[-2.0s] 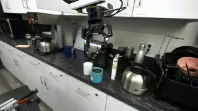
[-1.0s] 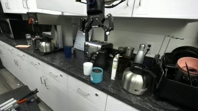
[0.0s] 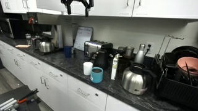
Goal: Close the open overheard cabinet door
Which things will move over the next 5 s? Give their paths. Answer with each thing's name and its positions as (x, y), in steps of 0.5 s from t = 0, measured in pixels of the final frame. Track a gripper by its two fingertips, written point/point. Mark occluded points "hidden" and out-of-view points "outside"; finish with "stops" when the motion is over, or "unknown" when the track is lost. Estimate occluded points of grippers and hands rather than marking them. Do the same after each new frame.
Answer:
black robot gripper: (70, 14)/(87, 17) (69, 14)/(87, 17) (60, 0)/(77, 2) (60, 0)/(76, 2) outside outside outside outside outside outside outside

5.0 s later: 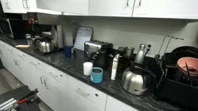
white cabinet door: (64, 6) (64, 6) (65, 6) (66, 6) (67, 7) (68, 7) (70, 7) (71, 7) (73, 7) stops

